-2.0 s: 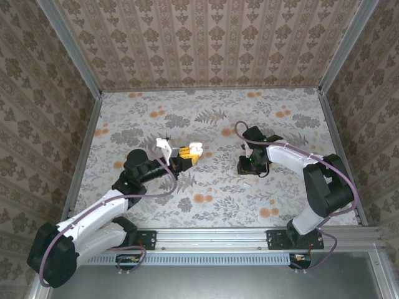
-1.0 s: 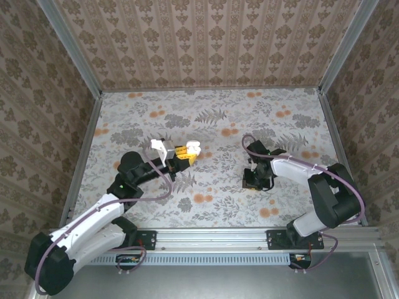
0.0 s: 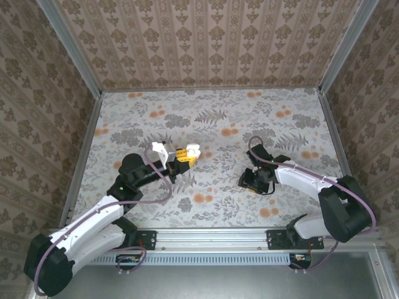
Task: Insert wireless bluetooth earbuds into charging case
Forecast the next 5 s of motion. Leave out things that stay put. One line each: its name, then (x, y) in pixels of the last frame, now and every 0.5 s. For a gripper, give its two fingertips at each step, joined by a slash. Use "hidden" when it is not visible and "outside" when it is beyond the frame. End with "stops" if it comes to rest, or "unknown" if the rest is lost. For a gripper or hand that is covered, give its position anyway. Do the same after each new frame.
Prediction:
white earbud charging case: (193, 151) (193, 151) (194, 151) (194, 151) (194, 152) (195, 152) (195, 153) (195, 153) (195, 153) (197, 152) (203, 150)
robot's left gripper: (193, 154)/(194, 156) (193, 154)/(194, 156) (193, 155)/(195, 157) (194, 155)/(195, 157) (194, 155)/(195, 157) (195, 156)/(196, 158) (195, 156)/(196, 158) (195, 156)/(196, 158) (195, 156)/(196, 158) (195, 156)/(196, 158) (203, 153)/(204, 155)
robot's right gripper: (241, 185)/(248, 188) (240, 185)/(247, 188) (240, 185)/(247, 188) (237, 180)/(246, 182) (237, 181)/(245, 182) (235, 185)/(243, 187) (238, 185)/(246, 187) (239, 184)/(246, 186) (241, 185)/(245, 185) (241, 181)/(244, 181) (245, 161)/(246, 162)

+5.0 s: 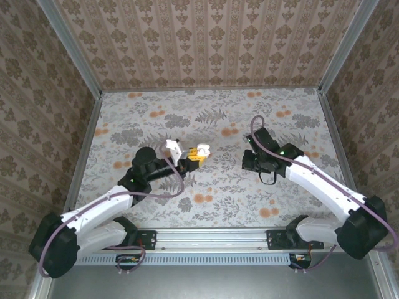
white earbud charging case: (203, 150) (217, 144) (220, 139) (223, 138) stops
robot's left gripper: (203, 153)/(204, 155) (216, 146)/(218, 148) (221, 141)/(222, 143) (223, 141)/(225, 143) (223, 140)/(225, 142) stops
robot's right gripper: (245, 161)/(246, 162) (242, 146)/(243, 146) (234, 135)/(236, 136) (231, 130)/(232, 131) (226, 131)/(227, 131) (224, 132)/(226, 132) (224, 133)/(225, 133) (223, 133)/(226, 132) (222, 133)/(227, 132) (218, 130)/(226, 130) (219, 130)/(227, 130)

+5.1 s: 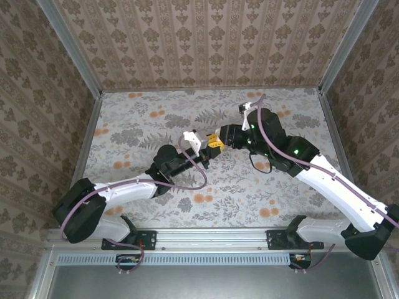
white earbud charging case: (221, 135) (221, 136) (221, 140) (220, 143) (220, 146) hidden hidden hidden hidden (207, 157) (207, 157)
robot's left gripper: (222, 138)/(224, 139) (221, 139)/(222, 141) (221, 146)/(221, 148) (221, 145)/(221, 147) (220, 146)/(221, 148) (212, 140)/(212, 142) (208, 155)/(209, 155) (211, 159)/(215, 161) (195, 149)/(206, 154) (135, 138)/(157, 140) (110, 149)/(133, 147)
robot's right gripper: (221, 129)/(229, 129) (233, 120)/(240, 121) (227, 127)/(231, 129) (217, 131)/(219, 132) (217, 134)/(220, 135) (240, 131)/(253, 130) (254, 145)/(278, 146) (264, 142)/(288, 144) (273, 136)/(296, 138) (275, 136)/(298, 138) (272, 133)/(294, 135)

